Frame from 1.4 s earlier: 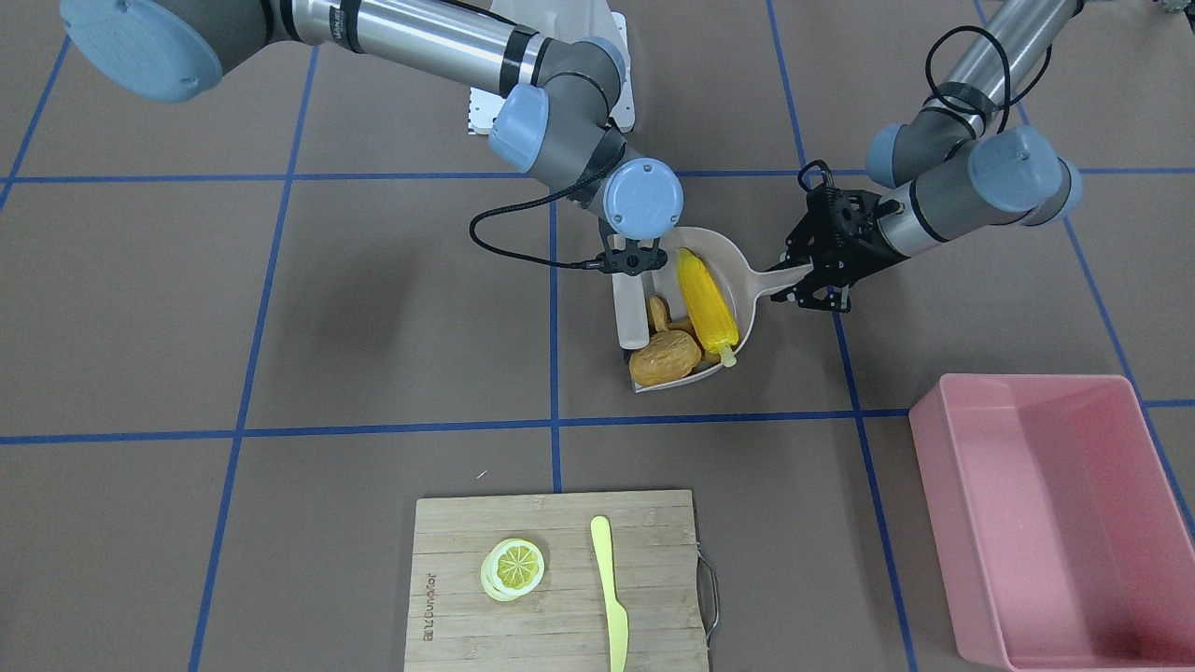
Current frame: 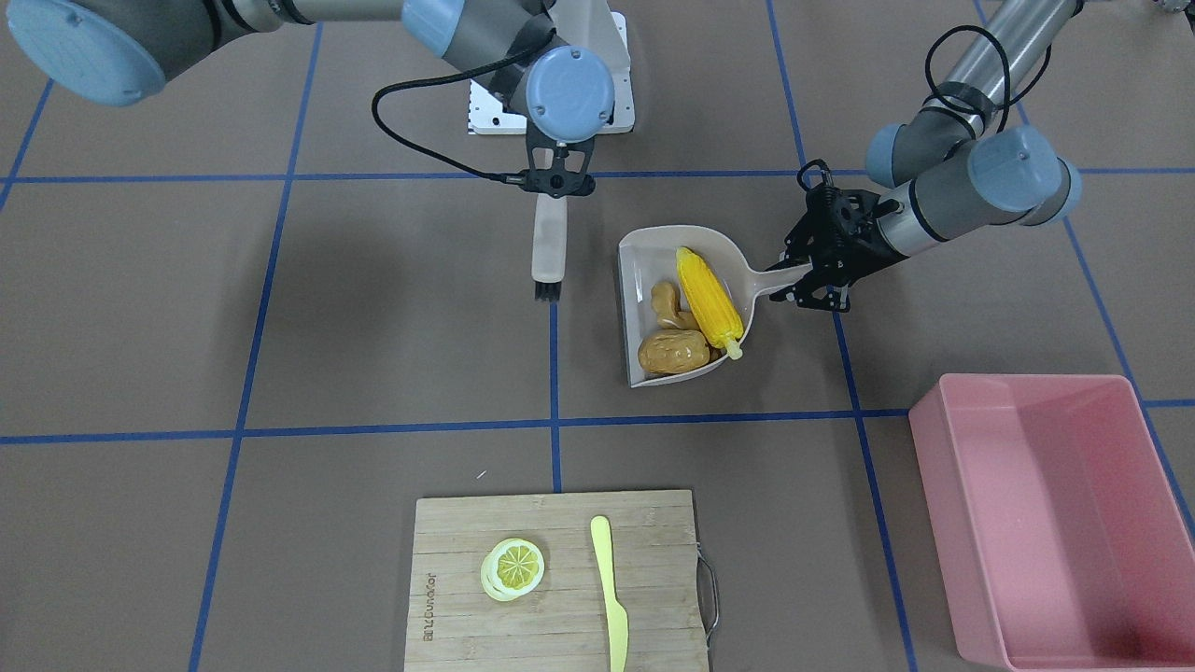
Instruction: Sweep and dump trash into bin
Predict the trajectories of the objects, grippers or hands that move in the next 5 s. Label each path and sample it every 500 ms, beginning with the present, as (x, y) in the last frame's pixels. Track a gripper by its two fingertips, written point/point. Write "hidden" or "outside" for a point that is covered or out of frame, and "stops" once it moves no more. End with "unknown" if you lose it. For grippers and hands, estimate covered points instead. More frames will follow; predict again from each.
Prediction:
white brush with black bristles: (549, 235) (405, 260) (262, 285) (118, 310) (84, 309) (58, 306) (56, 303) (59, 299) stops
white dustpan: (704, 302) (702, 299) (700, 295) (698, 291) (723, 295) (750, 299) (870, 340) (974, 368) (1076, 394) (1129, 409) (1101, 403)
yellow corn cob: (710, 301) (708, 297) (706, 293) (704, 290) (734, 291) (767, 293) (894, 326) (991, 349) (1083, 371) (1134, 385) (1105, 399)
brown potato: (672, 353) (670, 349) (669, 345) (667, 342) (700, 350) (737, 358) (892, 403) hidden hidden hidden (1142, 486)
tan ginger root: (672, 310) (670, 306) (669, 303) (667, 299) (693, 303) (722, 308) (847, 354) (967, 390) (1085, 424) (1144, 444) (1091, 452)
robot's left gripper: (769, 298)/(765, 277) (769, 298)/(764, 277) (768, 298)/(764, 277) (766, 290)/(762, 268) (776, 276)/(771, 253) (838, 284)/(829, 260) (959, 301)/(942, 276) (1127, 301)/(1102, 281) outside/(1187, 296) outside/(1183, 297) (1162, 304)/(1137, 291)
robot's right gripper: (564, 109)/(545, 108) (465, 169)/(445, 167) (311, 199)/(290, 197) (171, 193)/(150, 193) (113, 192)/(93, 194) (96, 195)/(76, 196) (93, 193)/(74, 194) (91, 188)/(72, 190) (92, 186)/(73, 187) (106, 183)/(53, 187) (108, 169)/(43, 173)

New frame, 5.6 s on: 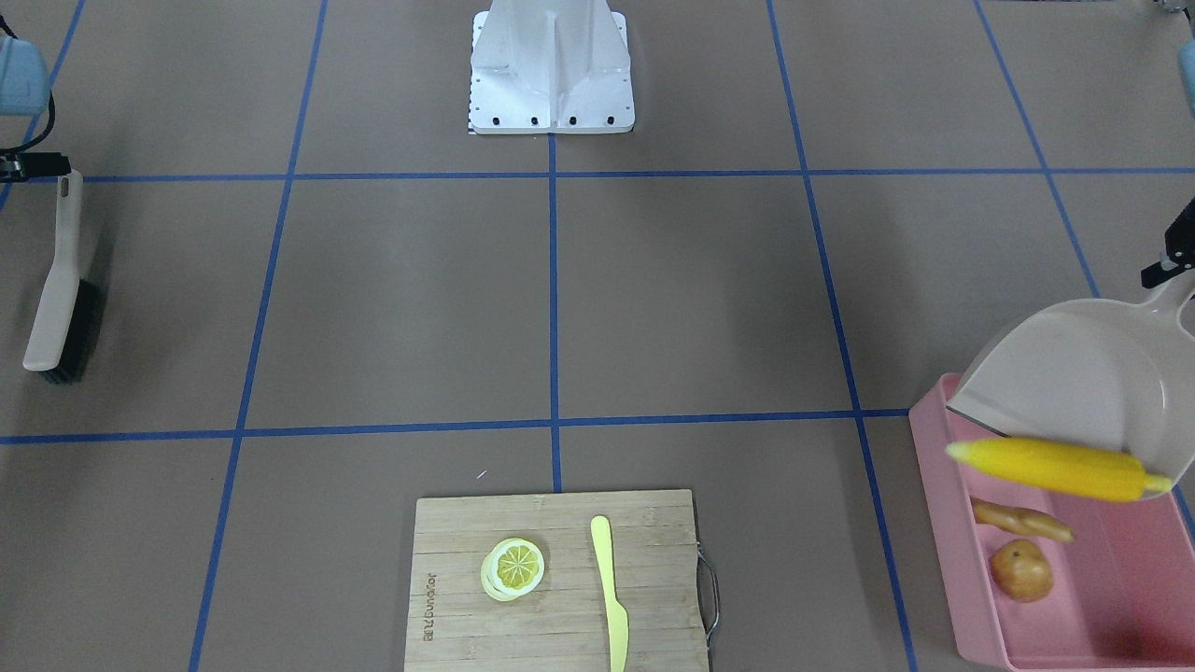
white dustpan: (1089, 383) (1076, 379) (1063, 375) (1045, 361) (1009, 310) (973, 260) (898, 230) (823, 227) (784, 263) (762, 284) (750, 297)
yellow corn cob: (1057, 469) (1051, 509) (1045, 549) (1040, 581) stops
brown potato: (1021, 569) (1019, 587) (1016, 604) (1014, 618) stops
tan ginger root: (1019, 519) (1007, 525) (994, 531) (984, 536) stops
robot's left gripper: (1162, 290)/(1138, 277) (1165, 286)/(1141, 273) (1164, 289)/(1139, 272) (1147, 280)/(1122, 257) (1131, 248)/(1105, 223) (1101, 201)/(1076, 174) (1006, 182)/(988, 154) (939, 212)/(928, 185) (884, 247)/(875, 222) (838, 283)/(831, 259) (833, 310)/(829, 287)
robot's right gripper: (45, 164)/outside outside outside outside outside outside outside stops

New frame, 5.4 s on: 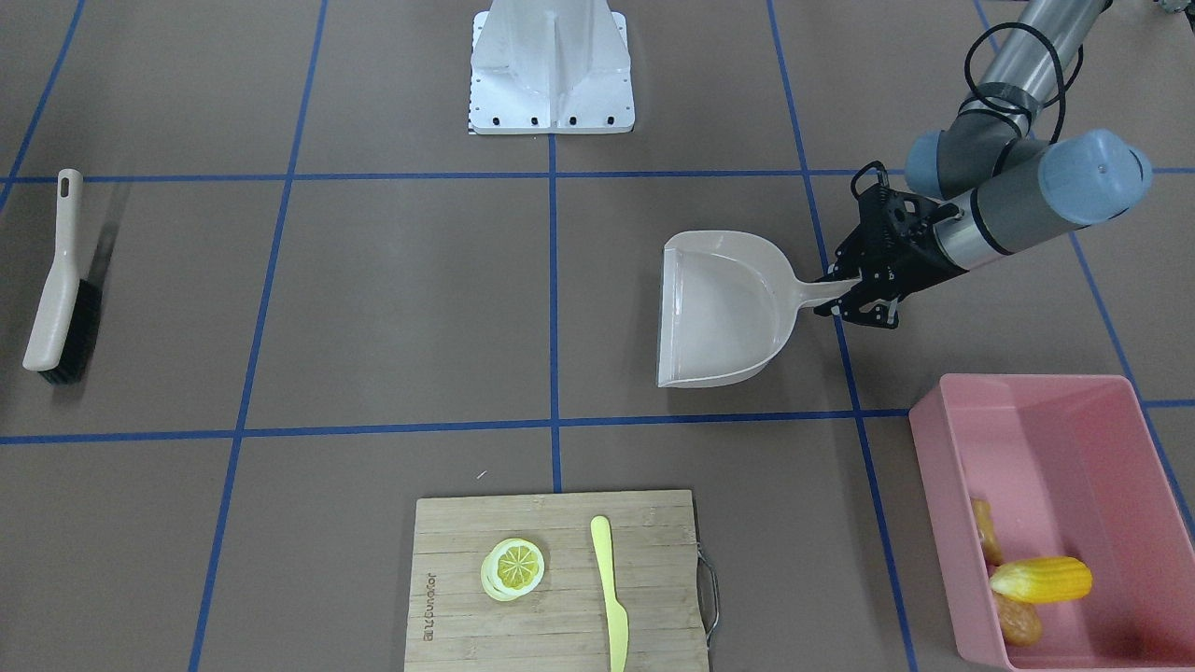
robot's left gripper: (814, 312)/(811, 290) (798, 311)/(795, 289) (794, 312)/(790, 286) (801, 325)/(794, 264) (802, 313)/(792, 250) (907, 323)/(868, 254) (1082, 326)/(1008, 277) outside/(1132, 299) outside/(1193, 285) outside/(1193, 269) outside

